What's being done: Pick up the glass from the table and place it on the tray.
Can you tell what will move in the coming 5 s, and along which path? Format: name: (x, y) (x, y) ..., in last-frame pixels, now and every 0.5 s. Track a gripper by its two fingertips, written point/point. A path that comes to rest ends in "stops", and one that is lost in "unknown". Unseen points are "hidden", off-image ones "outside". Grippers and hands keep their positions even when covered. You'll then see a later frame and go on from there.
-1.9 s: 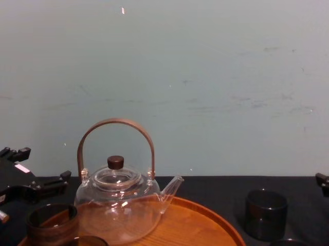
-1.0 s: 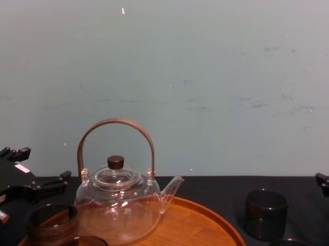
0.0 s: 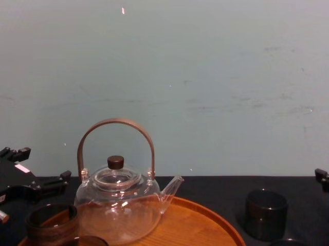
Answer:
right gripper: (317, 174)/(328, 158) outside outside outside outside outside outside (298, 245)/(313, 242) (291, 245)/(305, 241) (286, 245)/(301, 243) (285, 245)/(300, 244)

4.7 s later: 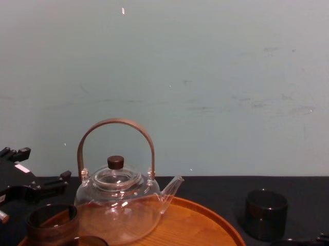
dark tinted glass: (290, 244) (290, 244) (291, 243) (294, 239) (274, 230) (247, 218) (203, 224) (184, 232) (180, 240) (178, 243) (178, 244)
right gripper: (285, 245)/(300, 244) (285, 245)/(300, 244) (285, 245)/(299, 243) (285, 245)/(301, 234) (261, 236)/(278, 214) (231, 224)/(250, 190) (188, 234)/(207, 198) (169, 242)/(190, 215) (164, 245)/(186, 234) (163, 245)/(185, 241) (163, 245)/(186, 243)

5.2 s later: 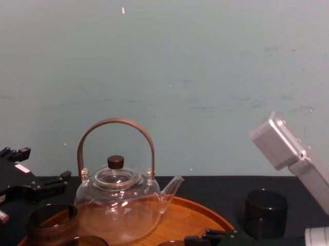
right gripper: (162, 245)/(186, 242) (162, 245)/(186, 241) (169, 245)/(193, 239) (210, 245)/(236, 228) (263, 235)/(290, 212) (290, 224)/(319, 204) (281, 225)/(312, 206) (265, 225)/(296, 207) (254, 222)/(284, 204) (248, 219)/(277, 202) (246, 218)/(273, 202)

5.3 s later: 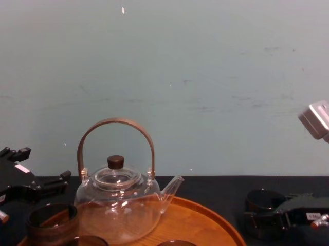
dark tinted glass: (266, 215) (265, 210) (264, 198) (232, 183) (205, 196) (198, 215) (199, 225) (198, 228) stops
right gripper: (245, 218)/(271, 202) (245, 214)/(271, 197) (245, 203)/(270, 186) (214, 191)/(237, 167) (188, 205)/(209, 179) (181, 225)/(202, 198) (181, 237)/(202, 209) (180, 242)/(203, 212) (180, 242)/(204, 212) (190, 238)/(212, 208) (228, 221)/(251, 193)

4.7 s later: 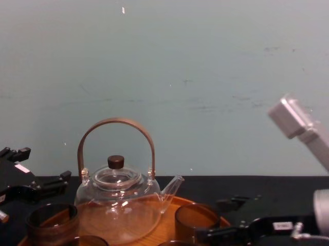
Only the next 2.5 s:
right gripper: (196, 236)/(218, 206) (250, 211)/(273, 184) (286, 188)/(317, 169) (292, 190)/(325, 174) (291, 196)/(325, 180) (291, 196)/(324, 181)

